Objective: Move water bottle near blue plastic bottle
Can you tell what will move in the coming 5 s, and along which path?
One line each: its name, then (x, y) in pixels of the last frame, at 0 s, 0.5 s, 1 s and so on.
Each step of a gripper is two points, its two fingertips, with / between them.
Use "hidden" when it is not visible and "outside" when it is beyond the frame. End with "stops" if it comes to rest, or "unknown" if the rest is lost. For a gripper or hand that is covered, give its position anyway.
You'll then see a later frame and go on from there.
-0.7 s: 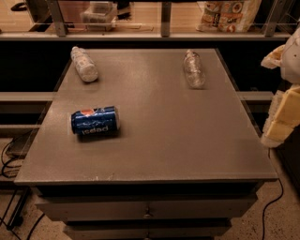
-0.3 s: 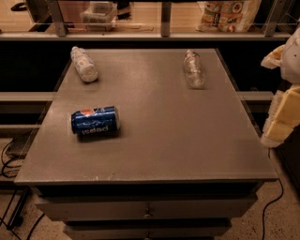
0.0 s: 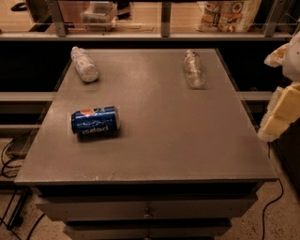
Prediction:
clear plastic water bottle: (194, 70) (194, 70) (194, 70) (194, 70) (194, 70) (194, 70) (194, 70) (192, 69) (182, 65) (170, 54) (149, 47)
robot gripper: (263, 137)/(262, 127) (242, 112)/(243, 103) (231, 104)/(232, 95) (215, 94)/(217, 86) (200, 84)/(203, 77) (189, 76)/(193, 70) (183, 76)/(187, 69) (179, 76)/(183, 68) (178, 73)/(181, 65) (171, 65)/(175, 58) (154, 59)/(157, 51)

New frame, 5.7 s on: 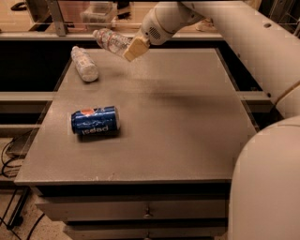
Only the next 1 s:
clear plastic water bottle: (118, 45) (115, 53) (119, 59)
robot gripper: (127, 57)/(131, 48) (123, 64)/(126, 55) (121, 67)/(125, 59)

